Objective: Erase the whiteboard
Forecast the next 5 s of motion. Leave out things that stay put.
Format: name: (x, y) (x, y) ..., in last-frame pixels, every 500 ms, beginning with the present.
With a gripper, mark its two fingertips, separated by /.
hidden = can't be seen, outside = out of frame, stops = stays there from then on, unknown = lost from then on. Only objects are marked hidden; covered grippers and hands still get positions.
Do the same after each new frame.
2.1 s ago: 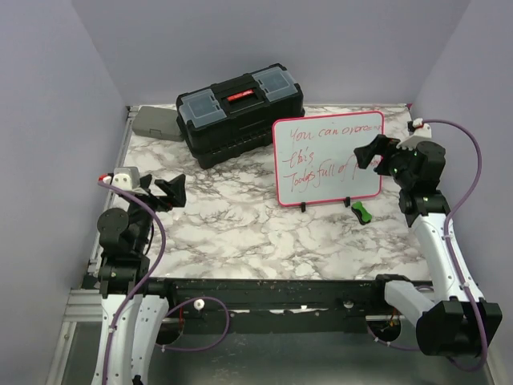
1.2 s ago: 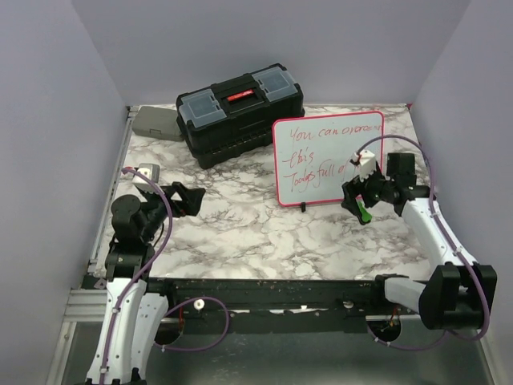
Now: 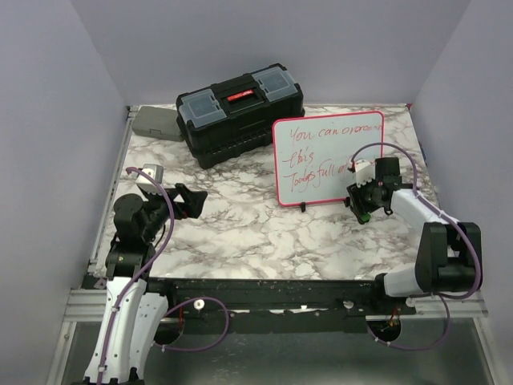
pink-framed whiteboard: (328, 158) (328, 158) (328, 158) (328, 158) (328, 158) (328, 158) (328, 158) (328, 158) (322, 160) (311, 161) (310, 161)
green eraser: (362, 213) (361, 214) (356, 215) (350, 212) (349, 212) (349, 212) (349, 212) (349, 212) (338, 204) (319, 190) (300, 174)
robot's left gripper: (183, 189)/(206, 192) (183, 189)/(206, 192) (208, 190)/(227, 194) (259, 160)/(273, 165) (271, 146)/(281, 149) (274, 148)/(279, 149) (281, 146)/(283, 147) (288, 147)/(288, 147) (285, 155)/(285, 155) (277, 166)/(277, 166) (279, 167)/(279, 167)
robot's right gripper: (355, 209)/(366, 203) (358, 211)/(361, 209) (353, 216)/(354, 215) (349, 213)/(350, 211) (348, 211)/(349, 210) (348, 210)/(349, 209) (348, 210)/(349, 209) (348, 210)/(349, 209) (348, 210)/(349, 208) (329, 193)/(330, 191) (291, 159)/(292, 157)

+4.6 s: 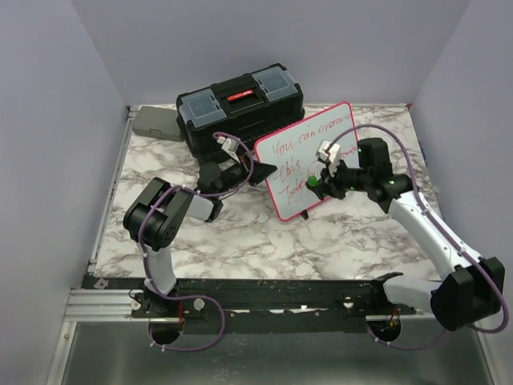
green eraser: (315, 187) (296, 171) (277, 154) (277, 159) (277, 161) (277, 161) (278, 163) (279, 164) (279, 164) (284, 156) (286, 153)
robot's right gripper: (316, 186)/(317, 184) (290, 155)/(291, 154) (276, 152)/(278, 151) (279, 153)/(280, 151) (283, 150)/(284, 149) (276, 161)/(277, 160) (283, 152)/(285, 151) (280, 159)/(281, 158) (279, 161)/(280, 160) (289, 140)/(291, 138) (283, 165)/(284, 164)

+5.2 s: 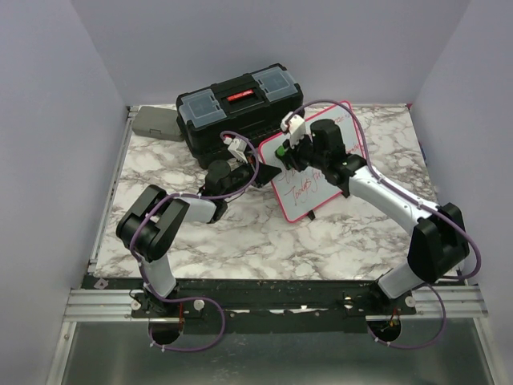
green eraser: (283, 156) (286, 154) (289, 164) (291, 163) (291, 154) (286, 156) (287, 153) (285, 159) (290, 146) (283, 154) (285, 143)
robot's right gripper: (285, 155)/(286, 153) (286, 153)/(287, 152) (289, 158)/(290, 156) (292, 168)/(293, 167) (293, 145)/(295, 144) (285, 164)/(286, 163) (289, 146)/(290, 145) (283, 160)/(284, 159) (292, 145)/(293, 144) (282, 155)/(283, 154) (290, 141)/(291, 140)

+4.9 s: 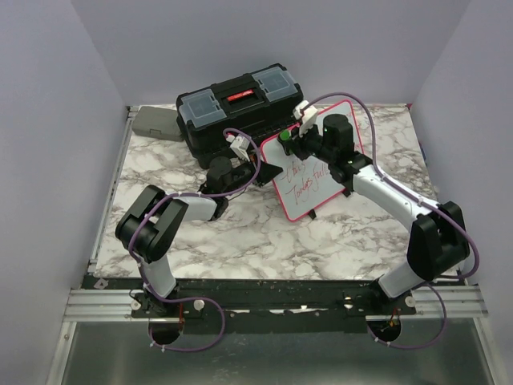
green eraser: (285, 141) (283, 149) (289, 148) (289, 147) (289, 143) (291, 152) (302, 139) (296, 155) (305, 133) (294, 148) (303, 137)
robot's right gripper: (286, 140)/(288, 139) (285, 155)/(286, 153) (289, 142)/(290, 141) (292, 154)/(293, 152) (288, 140)/(289, 139) (292, 154)/(293, 153) (299, 137)/(301, 135) (295, 154)/(296, 153) (305, 134)/(306, 133) (293, 147)/(295, 146) (303, 137)/(305, 136)

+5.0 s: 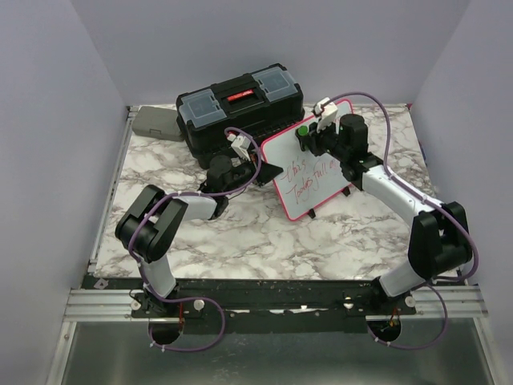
green eraser: (303, 137) (303, 138) (304, 138) (307, 137) (308, 138) (301, 143) (301, 139) (303, 141) (305, 141) (297, 149) (309, 137)
robot's right gripper: (303, 136)/(305, 136) (292, 148)/(294, 147) (305, 138)/(306, 137) (295, 142)/(297, 141) (312, 139)/(313, 138) (299, 145)/(300, 144) (300, 135)/(302, 134) (302, 146)/(303, 145) (307, 131)/(308, 130) (297, 148)/(298, 147) (307, 128)/(309, 127)

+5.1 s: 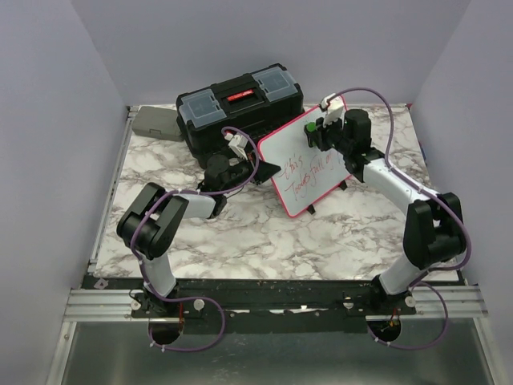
green eraser: (311, 134) (302, 136) (315, 133) (299, 140) (288, 149) (304, 140) (282, 154) (291, 146) (299, 137) (295, 138) (295, 136)
robot's right gripper: (310, 133)/(311, 132) (302, 135)/(304, 134) (314, 133)/(316, 132) (302, 134)/(304, 133) (284, 154)/(285, 152) (307, 131)/(309, 131) (287, 154)/(288, 153) (303, 140)/(305, 139) (302, 135)/(303, 134) (297, 143)/(298, 142) (297, 133)/(298, 132)

